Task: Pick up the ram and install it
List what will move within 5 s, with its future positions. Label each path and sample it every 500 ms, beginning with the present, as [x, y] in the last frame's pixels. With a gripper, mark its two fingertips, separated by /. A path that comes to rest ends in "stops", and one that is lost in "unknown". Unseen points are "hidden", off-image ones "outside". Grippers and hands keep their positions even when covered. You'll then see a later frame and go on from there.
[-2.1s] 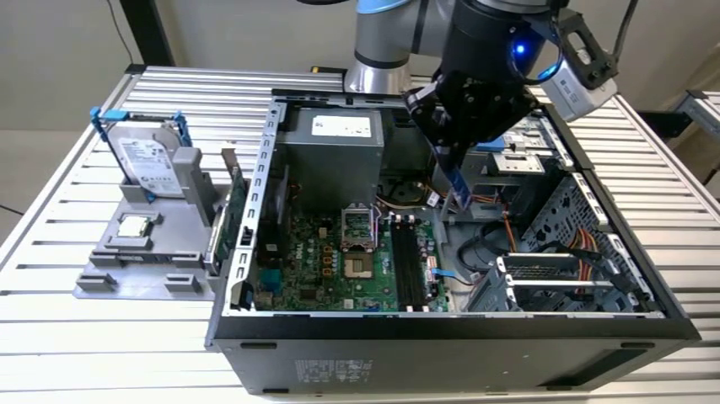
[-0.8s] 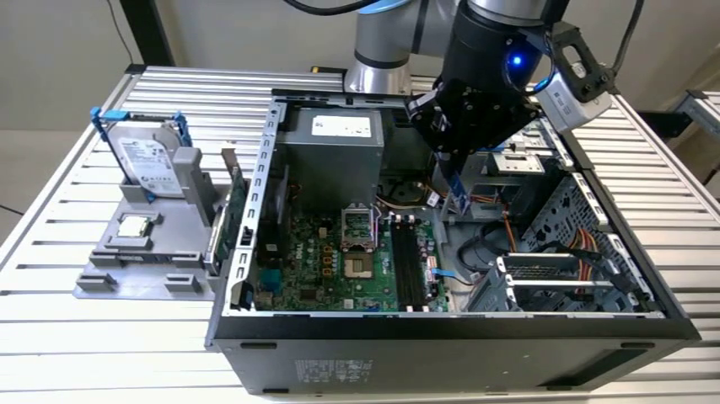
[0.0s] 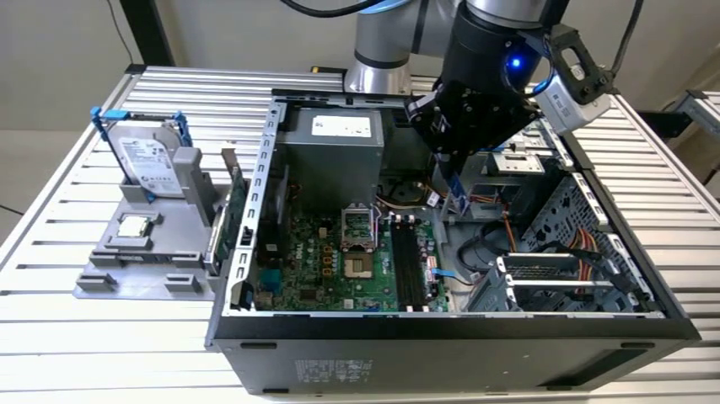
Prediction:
blue RAM stick: [451, 181] [451, 182] [450, 183] [449, 185] [449, 186] [449, 188] [449, 189] [448, 191] [447, 193] stops
gripper: [449, 173]/[449, 173] [449, 174]/[449, 174] [449, 174]/[449, 174] [448, 177]/[448, 177] [447, 180]/[447, 180] [446, 181]/[446, 181] [446, 183]/[446, 183] [445, 184]/[445, 184] [445, 186]/[445, 186] stops

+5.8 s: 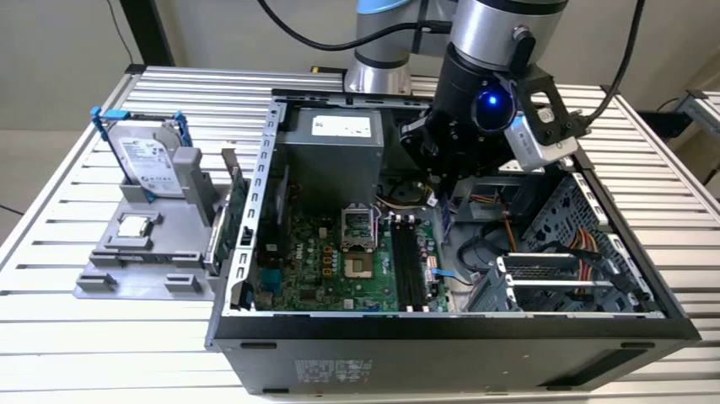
blue RAM stick: [443, 202] [443, 204] [442, 205] [442, 207] [441, 210] [441, 211] [439, 214] [437, 219] [436, 223] [435, 227] [434, 231]
gripper: [442, 194]/[442, 194] [442, 195]/[442, 195] [441, 197]/[441, 197] [441, 199]/[441, 199] [440, 203]/[440, 203] [440, 205]/[440, 205] [438, 209]/[438, 209] [436, 214]/[436, 214] [435, 218]/[435, 218] [433, 222]/[433, 222] [432, 227]/[432, 227]

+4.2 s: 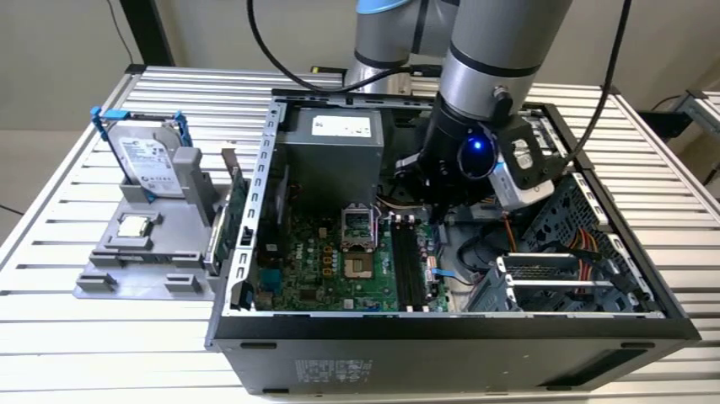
blue RAM stick: [435, 224] [435, 228] [433, 232] [432, 236] [432, 240] [431, 244] [431, 247] [430, 249] [430, 252] stops
gripper: [434, 220]/[434, 220] [433, 224]/[433, 224] [432, 229]/[432, 229] [431, 234]/[431, 234] [431, 239]/[431, 239] [430, 244]/[430, 244] [430, 246]/[430, 246] [429, 249]/[429, 249] [429, 252]/[429, 252] stops

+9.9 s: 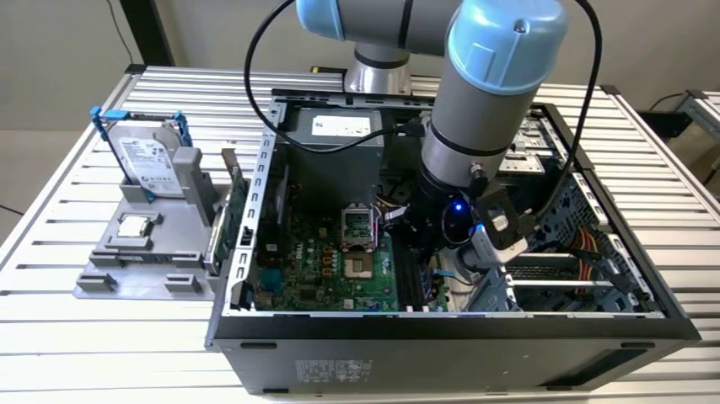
gripper: [422, 259]/[422, 259] [422, 259]/[422, 259] [422, 259]/[422, 259] [422, 259]/[422, 259] [421, 259]/[421, 259] [420, 260]/[420, 260] [420, 260]/[420, 260] [452, 256]/[391, 255] [453, 255]/[391, 254] [455, 249]/[392, 248] [459, 241]/[394, 240]

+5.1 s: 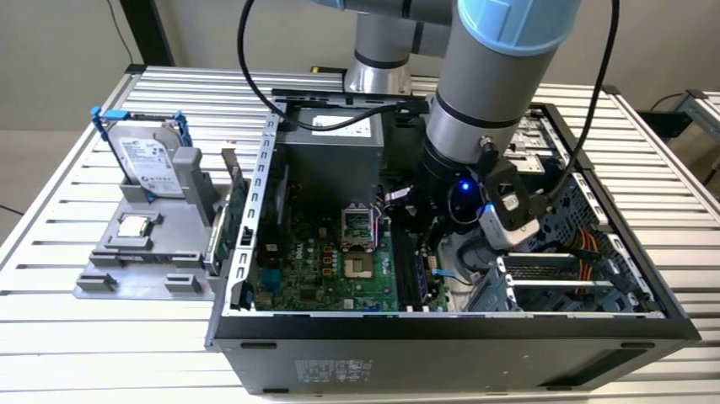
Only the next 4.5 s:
gripper: [459, 240]/[394, 239] [425, 245]/[425, 245] stops

